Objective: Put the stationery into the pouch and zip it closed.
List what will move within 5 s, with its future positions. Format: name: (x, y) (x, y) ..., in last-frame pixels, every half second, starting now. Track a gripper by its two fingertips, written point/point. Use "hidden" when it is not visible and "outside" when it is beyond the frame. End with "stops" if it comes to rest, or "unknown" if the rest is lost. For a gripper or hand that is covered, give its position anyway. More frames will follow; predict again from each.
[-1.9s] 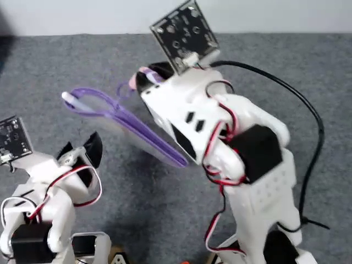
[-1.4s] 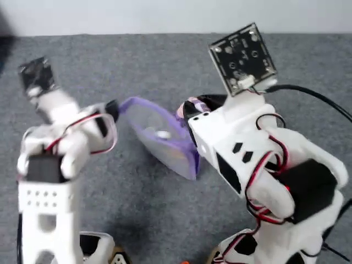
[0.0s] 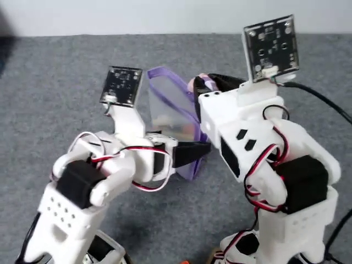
translucent pouch with purple zipper: (177, 123) (170, 124) (160, 122) (157, 116) (177, 123) (166, 124) (155, 125) (150, 122) (145, 118) (140, 122) (124, 140)
white pen: (173, 122) (165, 119) (150, 118) hidden (177, 123) (165, 122) (157, 119) hidden hidden hidden hidden
orange marker: (177, 129) hidden hidden hidden (174, 130) (168, 131) hidden hidden hidden hidden hidden
yellow pen: (175, 133) hidden hidden hidden (173, 134) (167, 134) hidden hidden hidden hidden hidden
left gripper: (208, 144)/(211, 146) (206, 139)/(210, 141) (193, 129)/(196, 130) (164, 141)/(168, 144) (175, 154)/(179, 156) (200, 154)/(204, 157) (185, 141)/(189, 144) (158, 136)/(164, 138) (131, 130)/(140, 133) (118, 141)/(128, 142) (105, 161)/(115, 160)
right gripper: (196, 77)/(208, 74) (192, 79)/(203, 76) (199, 76)/(211, 73) (199, 76)/(211, 73) (190, 86)/(201, 82) (182, 85)/(193, 81) (177, 91)/(188, 87) (182, 98)/(193, 95) (187, 106)/(197, 103) (196, 82)/(207, 80) (210, 63)/(214, 59)

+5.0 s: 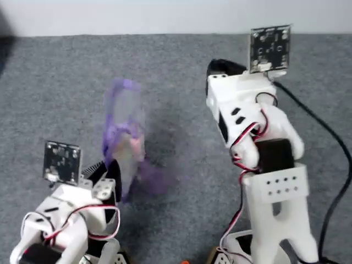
translucent pouch with purple zipper: (124, 140) (123, 143) (122, 144) (120, 145) (118, 142) (124, 125) (129, 108) (127, 118) (124, 135) (114, 146) (108, 150)
orange marker: hidden (121, 153) (120, 153) hidden hidden hidden (137, 98) hidden hidden hidden hidden
left gripper: (105, 161)/(115, 160) (103, 165)/(113, 163) (102, 166)/(113, 164) (101, 166)/(112, 164) (100, 165)/(111, 164) (102, 164)/(112, 163) (104, 163)/(113, 163) (83, 161)/(113, 159) (57, 158)/(112, 153) (64, 157)/(114, 157) (70, 153)/(108, 155)
right gripper: (210, 63)/(214, 59) (184, 101)/(202, 95) (142, 140)/(165, 126) (119, 146)/(138, 132) (119, 129)/(133, 121) (131, 112)/(144, 105) (143, 96)/(155, 89) (134, 114)/(144, 106) (119, 142)/(127, 130) (120, 145)/(127, 133) (121, 147)/(127, 135)

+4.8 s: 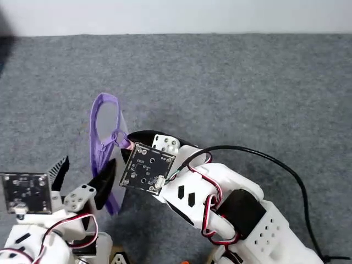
translucent pouch with purple zipper: (108, 153) (108, 146) (111, 143) (112, 145) (116, 142) (114, 151) (112, 152) stops
left gripper: (68, 156)/(115, 158) (74, 149)/(98, 149) (86, 147)/(96, 147) (88, 154)/(97, 155) (78, 147)/(108, 150) (91, 137)/(124, 146) (89, 144)/(102, 145) (88, 151)/(101, 152) (87, 156)/(100, 157) stops
right gripper: (121, 147)/(127, 135) (121, 147)/(127, 136) (128, 125)/(135, 114) (128, 116)/(134, 104) (131, 116)/(138, 105) (123, 128)/(129, 116) (131, 114)/(136, 107) (133, 139)/(147, 121) (134, 157)/(153, 132) (125, 155)/(142, 136) (116, 153)/(131, 139)

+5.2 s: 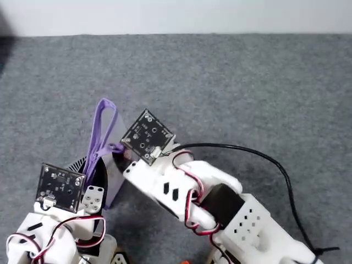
translucent pouch with purple zipper: (110, 154) (110, 152) (113, 150) (113, 148) (125, 133) (166, 145) (173, 160) (179, 175) (184, 190) (188, 196) (188, 196)
white pen: hidden hidden hidden hidden hidden (161, 152) (167, 166) (174, 180) (176, 187) (190, 196) (194, 199)
orange marker: hidden hidden hidden hidden (122, 156) (158, 160) (162, 171) (166, 182) (171, 191) (180, 196) (182, 197)
yellow pen: hidden hidden hidden hidden hidden (152, 165) (156, 175) (160, 185) (165, 192) (171, 195) (172, 195)
green and white glue stick: hidden hidden (122, 152) (121, 150) hidden (143, 145) (147, 151) (151, 158) (156, 164) (162, 166) (163, 167)
small pale rectangular case: hidden hidden hidden hidden hidden (142, 178) (140, 181) (138, 184) (138, 185) (142, 184) (142, 184)
left gripper: (87, 156)/(101, 157) (89, 153)/(101, 153) (90, 154)/(102, 155) (91, 152)/(102, 153) (85, 155)/(113, 160) (55, 155)/(108, 150) (54, 154)/(105, 146) (53, 153)/(101, 141) (56, 155)/(102, 143) (68, 158)/(112, 149) (83, 159)/(95, 157)
right gripper: (113, 152)/(127, 141) (109, 130)/(118, 118) (123, 95)/(133, 86) (121, 81)/(130, 74) (153, 71)/(163, 64) (182, 76)/(193, 69) (204, 103)/(213, 97) (226, 129)/(233, 125) (234, 146)/(241, 141) (235, 159)/(248, 152) (237, 177)/(247, 174)

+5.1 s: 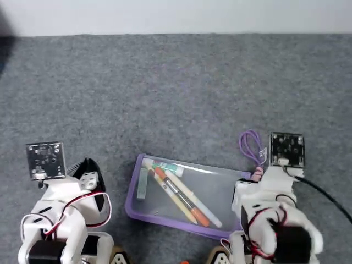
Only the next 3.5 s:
left gripper: (86, 158)/(91, 158) (94, 163)/(99, 163) (102, 167)/(107, 167) (104, 172)/(109, 172) (105, 177)/(110, 178) stops
right gripper: (238, 180)/(246, 179) (233, 184)/(240, 181) (228, 187)/(234, 184) (226, 189)/(232, 186) stops

